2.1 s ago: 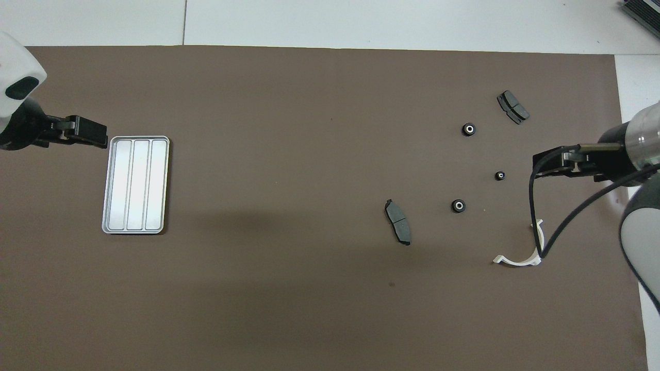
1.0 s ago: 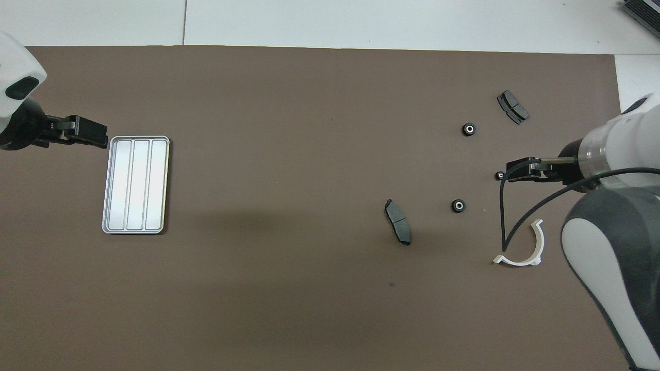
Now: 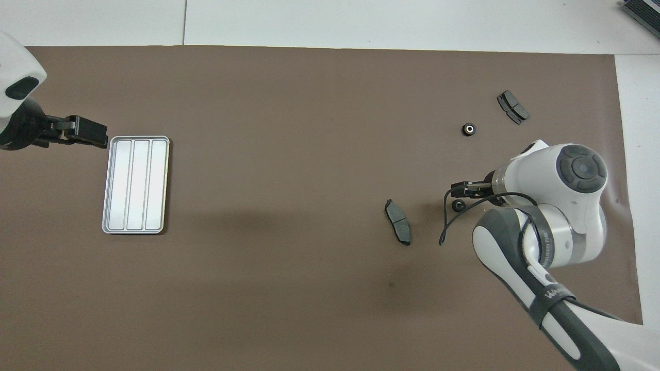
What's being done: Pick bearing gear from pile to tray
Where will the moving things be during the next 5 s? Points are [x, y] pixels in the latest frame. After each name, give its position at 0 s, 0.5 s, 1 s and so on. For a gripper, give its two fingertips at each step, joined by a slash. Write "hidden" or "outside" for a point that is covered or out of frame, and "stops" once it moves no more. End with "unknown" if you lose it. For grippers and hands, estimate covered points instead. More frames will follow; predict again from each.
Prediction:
black bearing gear: [458, 206] [458, 206] [458, 206] hidden hidden hidden hidden hidden hidden hidden [290, 196]
robot's right gripper: [495, 193]/[458, 193] [477, 197]/[443, 198] [469, 201]/[444, 202] [456, 204]/[443, 204] [450, 194]/[437, 193] [391, 187]/[378, 183] [321, 185]/[309, 178] [302, 186]/[290, 180] [301, 197]/[281, 188] [323, 184]/[290, 170] [386, 155]/[350, 146]

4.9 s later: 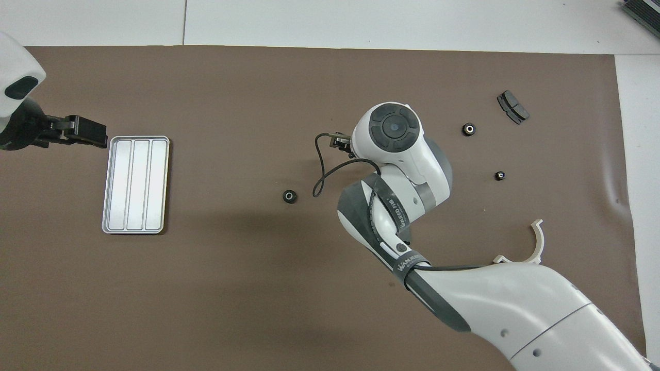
robot's left gripper: [100, 140]/[44, 140] [187, 145]/[136, 146] [272, 159]/[230, 162] [295, 178]/[258, 179] [298, 187]/[261, 187] [296, 188]/[264, 188] [299, 185]/[267, 185] [304, 187]/[274, 187] [305, 197]/[278, 196] [300, 200]/[279, 199] [296, 200]/[283, 200]
robot's right gripper: [379, 157]/[344, 148] [438, 138]/[401, 135] [481, 137]/[445, 139] [484, 133]/[450, 134] [478, 129]/[457, 129] [470, 124]/[458, 124] [450, 121]/[436, 120] [444, 127]/[430, 127] [437, 145]/[422, 144] [428, 147]/[414, 147] [420, 139]/[406, 138]

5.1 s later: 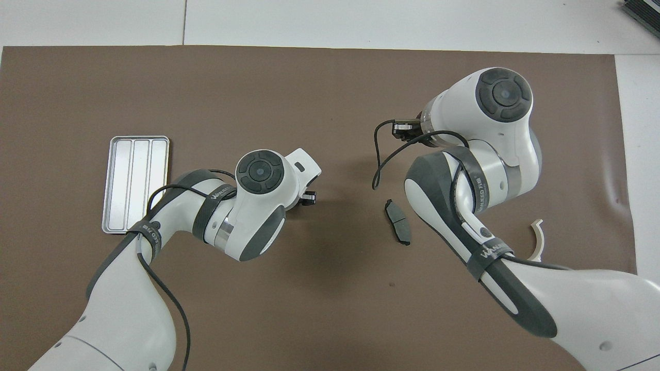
robot's left gripper: [296, 200]/[283, 199] [237, 152]/[223, 153] [132, 164]/[118, 162] [141, 181]/[118, 177] [193, 157]/[161, 156] [272, 150]/[243, 154] [308, 174]/[283, 175] [303, 182]/[283, 183] [300, 188]/[286, 188] [288, 175]/[274, 176] [187, 147]/[172, 146]
robot's right gripper: [419, 138]/[405, 137] [370, 157]/[356, 155] [315, 182]/[302, 179] [305, 185]/[292, 182] [315, 188]/[281, 181] [389, 159]/[352, 152] [455, 163]/[418, 163] [502, 166]/[466, 170] [516, 171]/[481, 174] [509, 173]/[484, 174] [498, 173]/[489, 174]

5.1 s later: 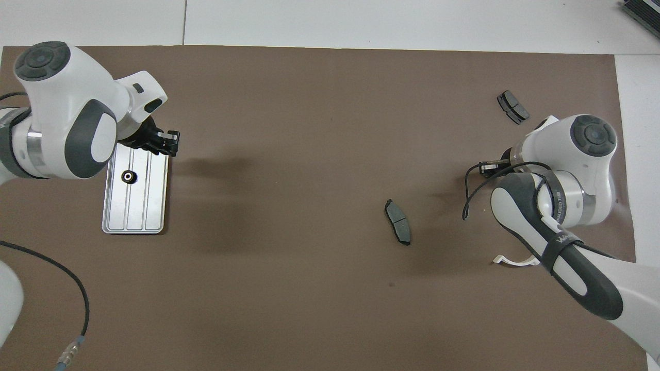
robot's left gripper: [172, 150]/[157, 149] [143, 183]/[127, 179] [150, 175]/[122, 168] [193, 159]/[163, 157] [224, 149]/[195, 151] [284, 153]/[261, 156] [312, 174]/[290, 175] [311, 187]/[292, 188] [314, 191]/[297, 192] stops
robot's right gripper: [496, 172]/[488, 173] [438, 167]/[429, 165] [355, 181]/[347, 176] [316, 189]/[308, 185] [335, 184]/[309, 170] [414, 157]/[379, 145] [489, 144]/[447, 139] [558, 140]/[503, 140] [586, 148]/[529, 150] [587, 150]/[530, 151] [602, 161]/[542, 162]

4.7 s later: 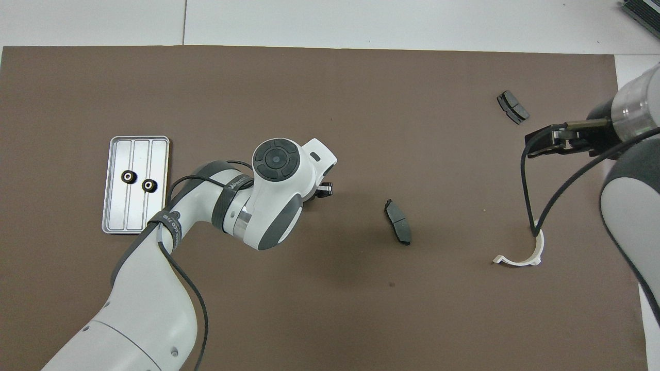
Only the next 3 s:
robot's left gripper: [312, 193]/[302, 193] [289, 170]/[279, 170] [168, 147]/[158, 146] [119, 188]/[110, 185] [129, 184]/[94, 172] [101, 150]/[56, 139] [68, 158]/[10, 147]
robot's right gripper: [591, 150]/[532, 152] [606, 167]/[546, 167] [609, 178]/[549, 177] [604, 186]/[545, 182] stops

